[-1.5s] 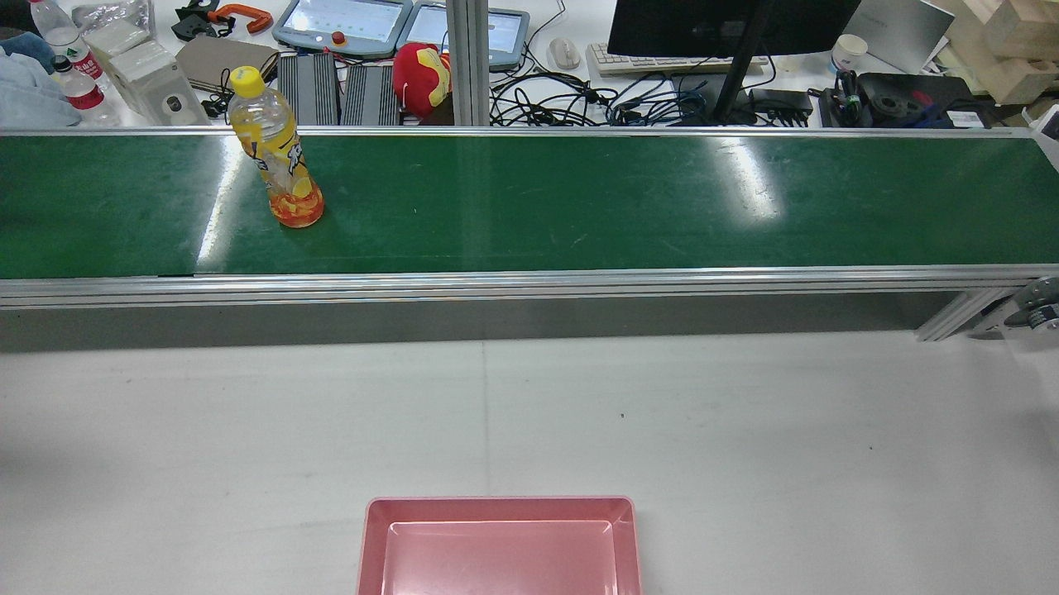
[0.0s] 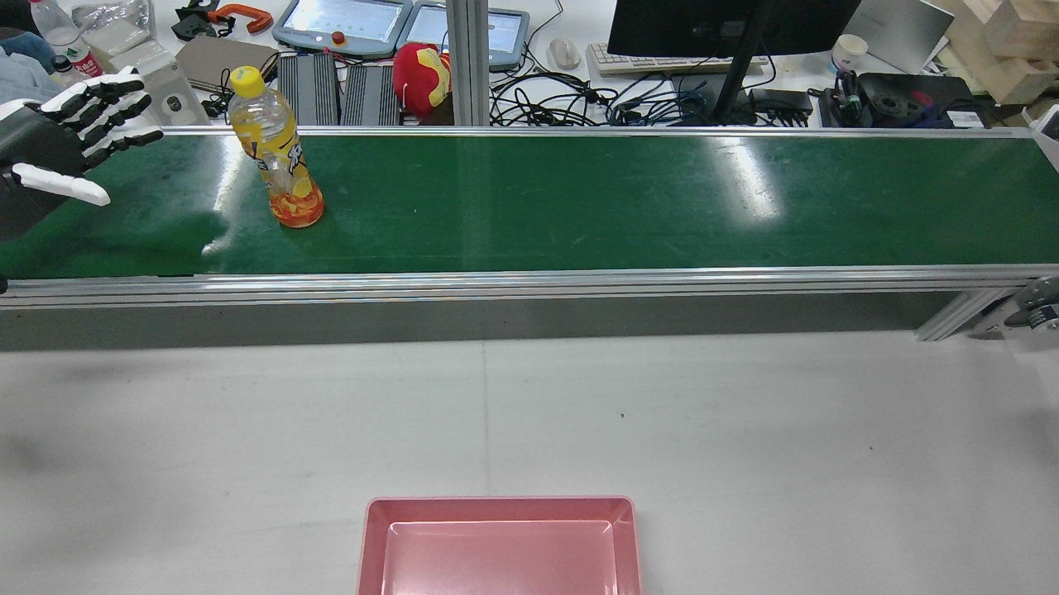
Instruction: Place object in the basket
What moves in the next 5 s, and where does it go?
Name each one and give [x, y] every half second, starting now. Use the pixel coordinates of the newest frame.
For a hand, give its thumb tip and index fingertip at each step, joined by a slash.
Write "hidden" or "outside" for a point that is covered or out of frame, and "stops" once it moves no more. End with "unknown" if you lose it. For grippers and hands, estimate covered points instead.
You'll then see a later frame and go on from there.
yellow-capped drink bottle: [276, 152] [276, 152] [276, 152] [278, 152] [275, 152] [255, 159] [253, 150] [269, 171] [339, 278] [437, 456] [448, 567]
five-fingered robot hand: [106, 200]/[141, 78] [170, 198]/[200, 83] [217, 200]/[243, 88] [299, 190]/[314, 91] [298, 160]/[303, 78] [275, 157]/[275, 104] [271, 150]/[275, 106] [285, 173]/[295, 123] [356, 290]/[385, 219] [452, 483]/[495, 398] [425, 593]/[526, 468]

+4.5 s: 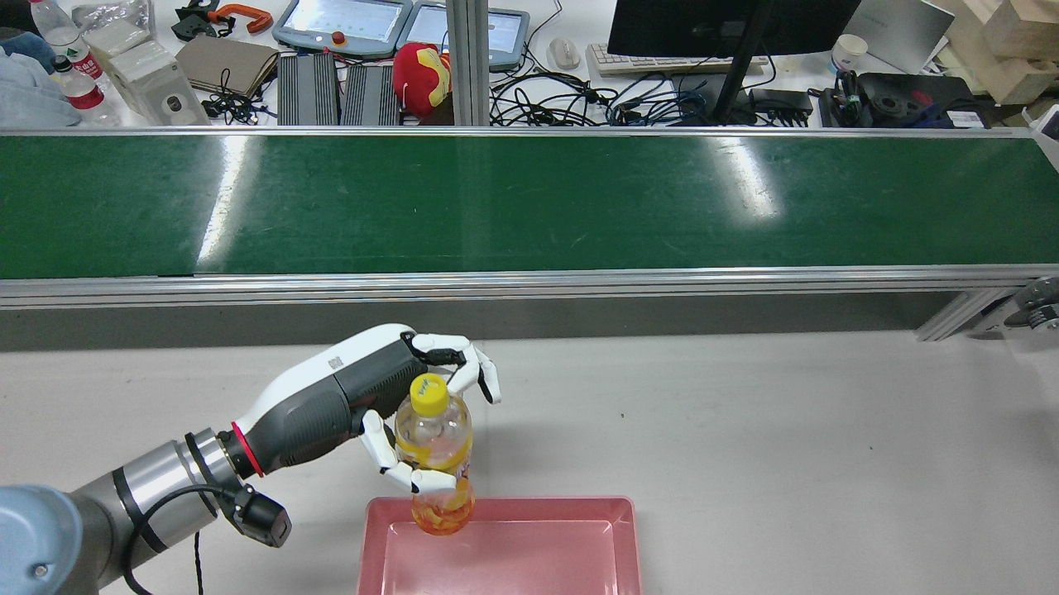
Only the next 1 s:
yellow-capped drink bottle: [437, 456] [448, 567] [482, 592]
five-fingered robot hand: [452, 483]/[495, 398] [425, 593]/[526, 468] [442, 593]/[510, 438]

